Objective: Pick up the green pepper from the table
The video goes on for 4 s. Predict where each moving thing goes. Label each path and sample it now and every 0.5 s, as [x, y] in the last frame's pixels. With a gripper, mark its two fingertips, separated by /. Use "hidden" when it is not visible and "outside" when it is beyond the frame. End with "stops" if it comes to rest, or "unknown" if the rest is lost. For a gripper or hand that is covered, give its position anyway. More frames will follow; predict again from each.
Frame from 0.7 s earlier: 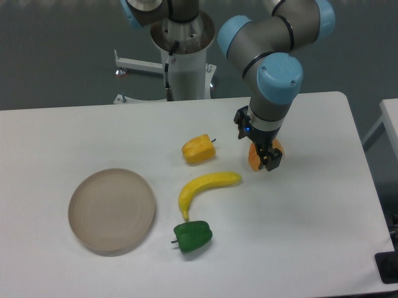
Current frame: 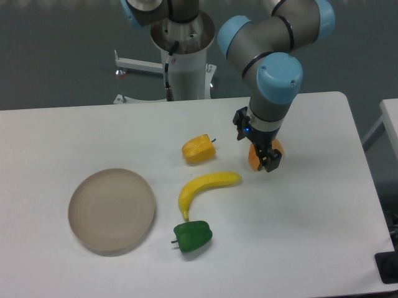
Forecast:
green bell pepper: [193, 236] [193, 236] [193, 236] [193, 236] [196, 233] [208, 219] [220, 205] [247, 174] [260, 154]
gripper: [261, 168]/[242, 140] [247, 202]/[228, 174] [226, 230]/[204, 204] [212, 241]/[191, 214] [206, 246]/[186, 220] [195, 240]/[188, 230] [223, 212]/[214, 204] [253, 181]/[244, 173] [267, 160]/[259, 150]

